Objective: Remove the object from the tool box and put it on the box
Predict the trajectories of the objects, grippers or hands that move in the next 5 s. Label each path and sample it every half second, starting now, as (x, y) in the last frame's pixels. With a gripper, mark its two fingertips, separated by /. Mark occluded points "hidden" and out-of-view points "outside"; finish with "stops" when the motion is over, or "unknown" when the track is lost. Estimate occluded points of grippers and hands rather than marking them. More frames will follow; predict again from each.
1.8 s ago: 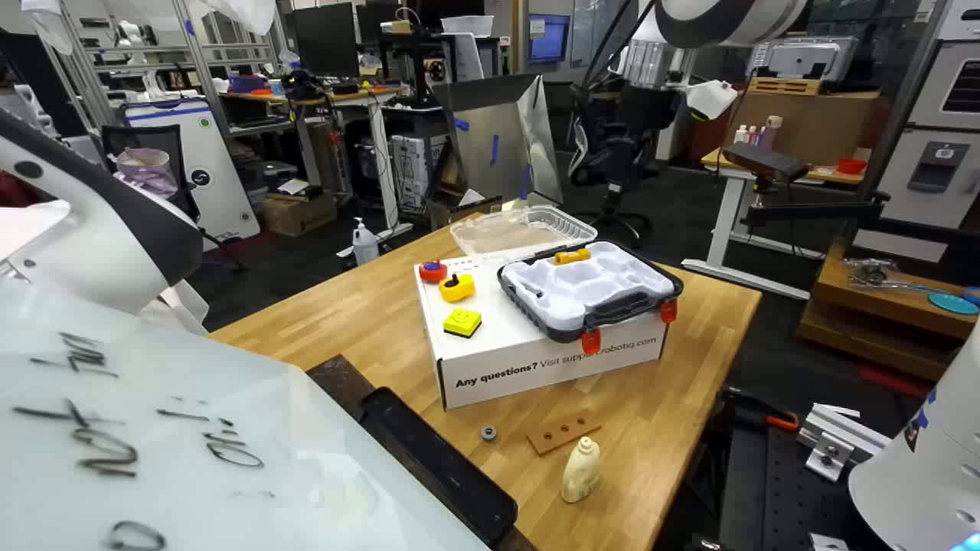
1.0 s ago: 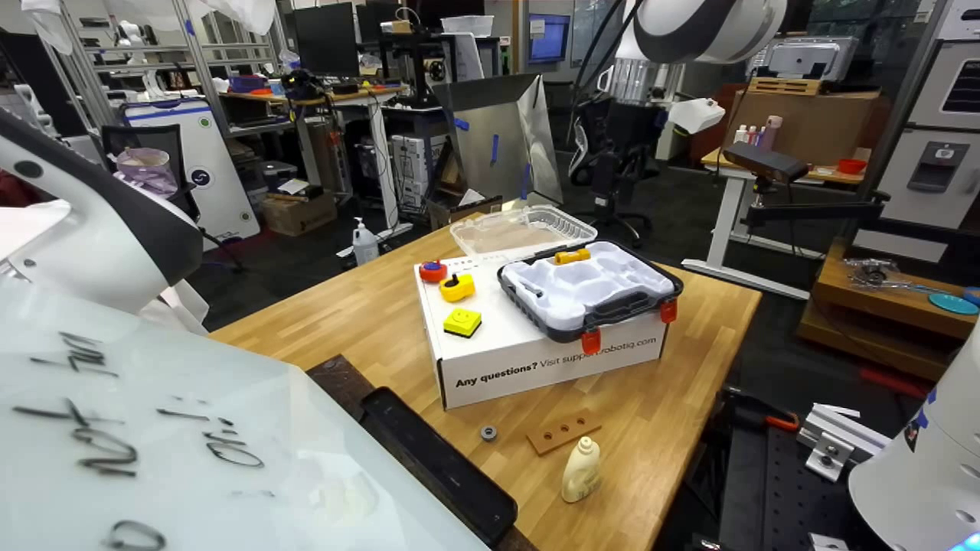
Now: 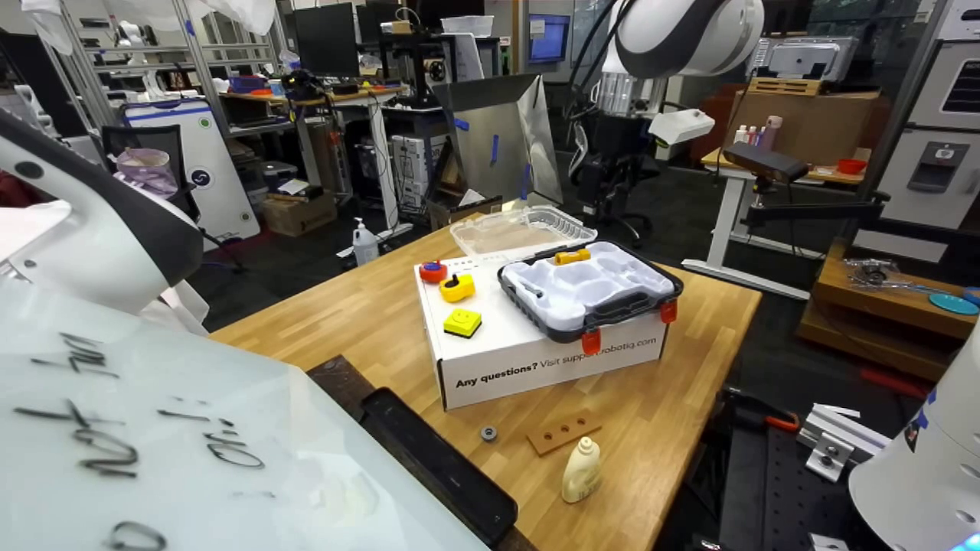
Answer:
gripper: (616, 212)/(591, 226) (599, 226)/(577, 231) (596, 226)/(574, 231) (596, 226)/(574, 231) (592, 225)/(563, 230) (590, 228)/(556, 234) (593, 238)/(558, 246) (596, 245)/(560, 254) (597, 250)/(562, 259) (596, 250)/(562, 260) (588, 256)/(562, 264)

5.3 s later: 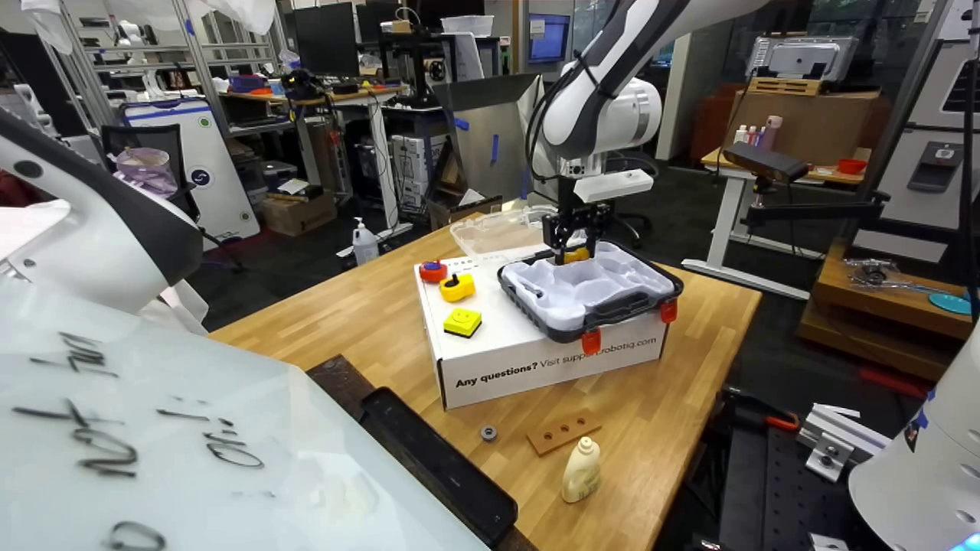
orange toy screwdriver handle: (573, 257) (580, 239) (586, 230) (589, 235) (592, 240) (575, 249) (554, 257) (547, 262) (537, 261) (505, 269) (493, 288)
gripper: (588, 255)/(562, 263) (588, 227)/(562, 233) (603, 229)/(586, 239) (604, 231)/(598, 244) (605, 232)/(599, 245) (590, 229)/(593, 249) (546, 249)/(561, 272) (546, 248)/(561, 271) (534, 241)/(551, 263) (500, 261)/(518, 281) (491, 277)/(506, 295)

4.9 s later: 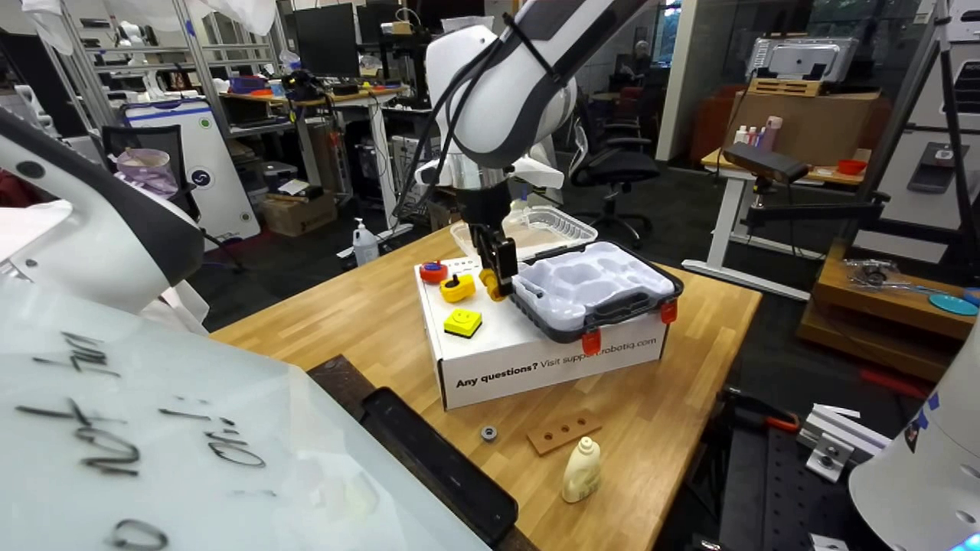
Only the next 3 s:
orange toy screwdriver handle: (492, 285) (498, 299) (500, 308) (501, 316) stops
gripper: (490, 273)/(505, 291) (497, 288)/(511, 305) (500, 298)/(514, 315) (500, 307)/(515, 326) (496, 297)/(514, 319) (525, 270)/(547, 294) (541, 270)/(566, 295)

